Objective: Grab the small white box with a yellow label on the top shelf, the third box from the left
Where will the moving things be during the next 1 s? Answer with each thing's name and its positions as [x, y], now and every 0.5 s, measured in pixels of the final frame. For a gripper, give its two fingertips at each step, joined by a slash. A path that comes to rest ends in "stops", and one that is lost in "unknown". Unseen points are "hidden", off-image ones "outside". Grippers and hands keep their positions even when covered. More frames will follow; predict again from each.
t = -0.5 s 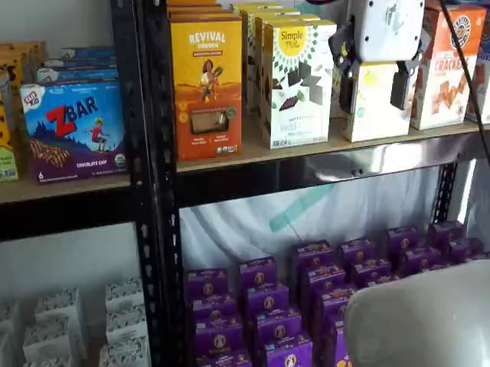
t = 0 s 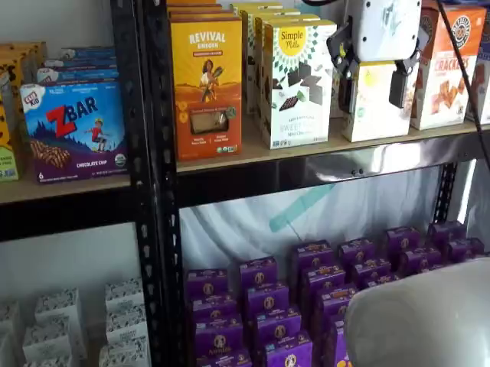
white gripper with black fingers: [346, 110]/[397, 106] [348, 98]/[396, 93] [348, 86]/[390, 81]

